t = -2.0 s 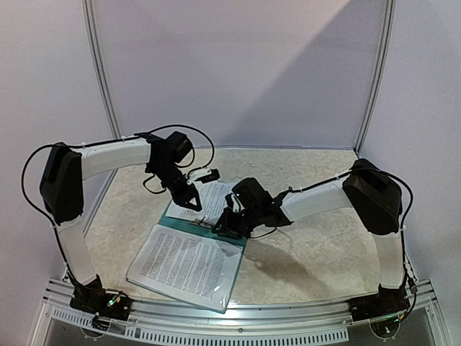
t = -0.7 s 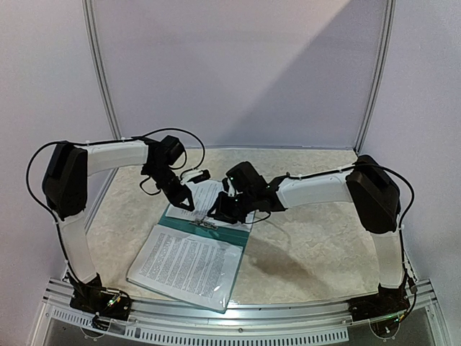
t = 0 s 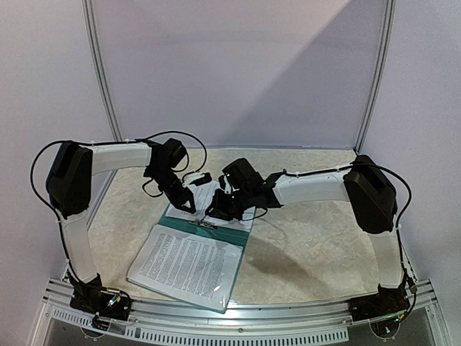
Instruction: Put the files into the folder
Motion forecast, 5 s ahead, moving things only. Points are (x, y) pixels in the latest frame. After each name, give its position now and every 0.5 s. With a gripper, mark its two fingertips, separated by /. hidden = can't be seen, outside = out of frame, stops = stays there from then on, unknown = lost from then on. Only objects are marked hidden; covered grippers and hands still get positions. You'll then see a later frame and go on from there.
teal folder with papers: (197, 243) (197, 243) (197, 243) (199, 242) (201, 241) (204, 240) (206, 240) (207, 240) (210, 242) (218, 244) (220, 244)
robot's left gripper: (194, 211)/(195, 212) (194, 212)/(195, 213) (194, 213)/(195, 214) (195, 220)/(196, 221) (197, 226)/(197, 226) (204, 206)/(204, 211) (212, 215)/(209, 221) (212, 220)/(211, 223) (213, 222)/(213, 224) (219, 227)/(218, 228) (219, 227)/(219, 229)
robot's right gripper: (206, 213)/(209, 215) (206, 215)/(208, 215) (206, 217)/(207, 217) (213, 226)/(214, 226) (215, 225)/(217, 226) (220, 223)/(221, 224) (220, 222)/(221, 223) (221, 221)/(222, 222) (224, 222)/(225, 224) (230, 225)/(232, 227) (232, 224)/(232, 224)

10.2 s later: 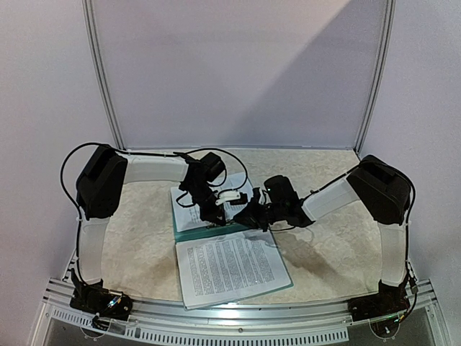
robot's left gripper: (223, 225)/(223, 225) (223, 224)/(224, 226) (219, 217)/(220, 222) (190, 232)/(191, 235) (193, 236)/(193, 240) (216, 217)/(216, 225) (213, 218)/(213, 225) (214, 219)/(214, 223) stops

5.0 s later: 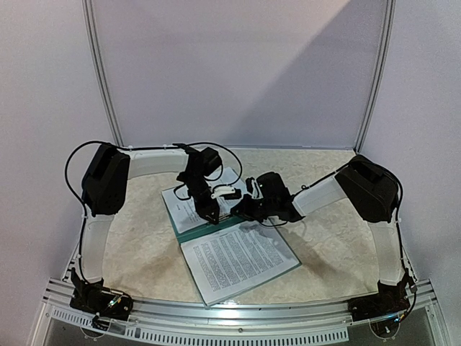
teal folder with papers: (225, 234) (226, 236) (226, 238) (226, 240) (227, 241) (226, 241) (224, 241) (221, 241) stops
robot's left gripper: (215, 219)/(217, 224) (218, 217)/(219, 219) (214, 221)/(216, 224) (217, 225)/(217, 231) (218, 224)/(218, 226) (218, 224)/(219, 227) (219, 224)/(219, 229) (221, 221)/(221, 227) (223, 219)/(221, 227) (224, 220)/(223, 227) (225, 224)/(225, 227)
robot's right gripper: (235, 214)/(235, 214) (235, 216)/(235, 216) (237, 218)/(237, 218) (237, 220)/(237, 220) (238, 222)/(238, 222) (239, 224)/(239, 224) stops

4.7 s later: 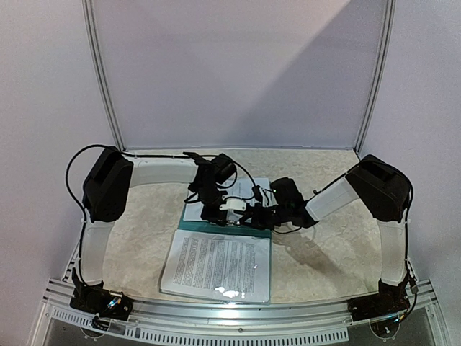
teal folder with papers: (220, 242) (221, 242) (226, 242) (230, 241) (233, 240) (234, 240) (235, 239) (235, 237) (233, 235) stops
robot's left gripper: (225, 221)/(224, 226) (226, 225)/(226, 227) (229, 224)/(229, 226) (232, 224)/(232, 225) (234, 224)/(234, 226) (234, 225)/(234, 226) (234, 224)/(234, 226) (231, 221)/(231, 225) (227, 219)/(227, 226) (215, 210)/(216, 216) (215, 237)/(214, 243)
robot's right gripper: (241, 225)/(241, 225) (242, 226)/(242, 226) (240, 234)/(240, 234) (240, 233)/(241, 234) (245, 224)/(247, 227) (246, 217)/(247, 219) (247, 218)/(247, 218) (246, 215)/(246, 215) (244, 215)/(244, 215) (245, 215)/(245, 215) (246, 211)/(246, 211)

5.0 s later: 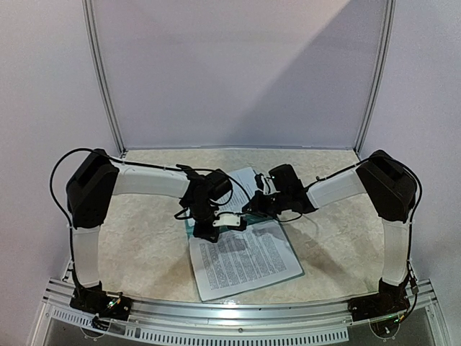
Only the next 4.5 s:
robot's left gripper: (216, 237)/(215, 243) (219, 237)/(218, 242) (223, 212)/(223, 218) stops

